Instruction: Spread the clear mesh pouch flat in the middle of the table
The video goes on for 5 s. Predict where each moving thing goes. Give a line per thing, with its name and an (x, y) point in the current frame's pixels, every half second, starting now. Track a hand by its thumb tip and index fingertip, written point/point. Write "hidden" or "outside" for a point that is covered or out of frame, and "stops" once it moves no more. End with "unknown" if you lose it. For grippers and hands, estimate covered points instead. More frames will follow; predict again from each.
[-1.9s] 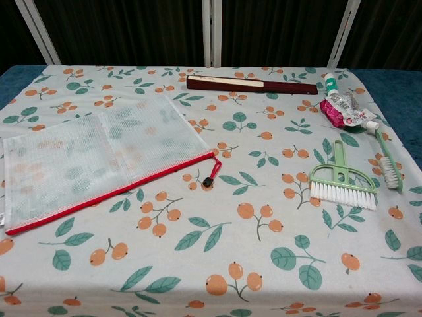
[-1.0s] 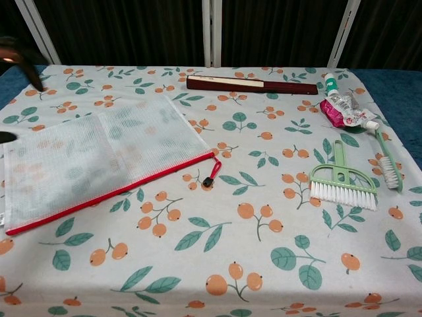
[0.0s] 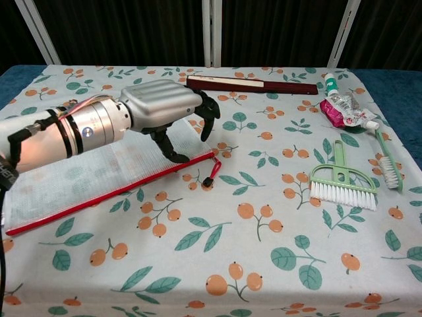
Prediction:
clear mesh pouch with red zipper: (100, 157) (100, 157) (100, 157) (100, 157) (100, 157) (100, 157) (100, 157) (97, 151) (82, 147) (73, 147) (71, 145)
left robot hand: (189, 160)/(203, 140) (213, 171)/(229, 152) (219, 174)/(236, 157) (222, 170)/(229, 159) (223, 169)/(227, 162) (223, 169)/(225, 164) (223, 164)/(222, 159) (205, 116)/(202, 110) (151, 62)/(146, 57) (114, 50)/(107, 45) (94, 50)/(88, 44)
right robot hand: outside outside outside outside outside outside outside outside (369, 42)/(376, 0) (228, 41)/(221, 0) (146, 59)/(129, 10)

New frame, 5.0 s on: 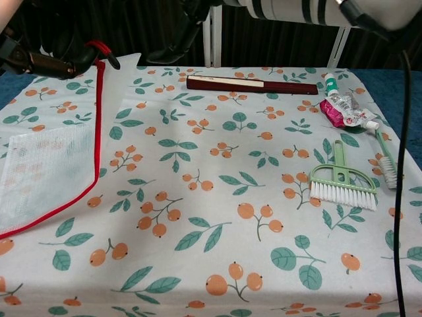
clear mesh pouch with red zipper: (71, 145) (70, 144) (70, 145) (72, 148) (69, 146) (73, 127) (95, 101) (116, 85) (144, 83) (175, 93) (194, 101)
left robot hand: (94, 50)/(88, 44) (84, 48)/(78, 43) (74, 47)/(67, 42) (66, 46)/(59, 43) (59, 44)/(51, 41) (53, 55)/(45, 51) (57, 73)/(49, 69) (61, 101)/(53, 97) (66, 137)/(59, 132) (67, 158)/(62, 153) (53, 159)/(50, 147)
right robot hand: (146, 59)/(129, 10) (123, 68)/(98, 30) (112, 71)/(90, 44) (109, 75)/(94, 55) (102, 75)/(94, 59) (99, 50)/(95, 36) (102, 18)/(101, 8) (124, 3)/(125, 0) (154, 8)/(157, 2) (195, 26)/(199, 17) (238, 31)/(242, 24)

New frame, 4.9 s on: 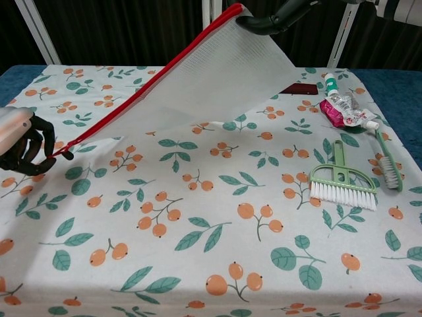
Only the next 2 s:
clear mesh pouch with red zipper: (196, 94) (187, 128) (193, 155) (210, 164) (210, 164)
left robot hand: (54, 160)/(49, 155) (47, 155)/(52, 112) (44, 153)/(54, 87) outside outside
right robot hand: (236, 20)/(241, 13) (248, 75)/(247, 68) (296, 135)/(269, 107) (358, 176)/(295, 117) outside

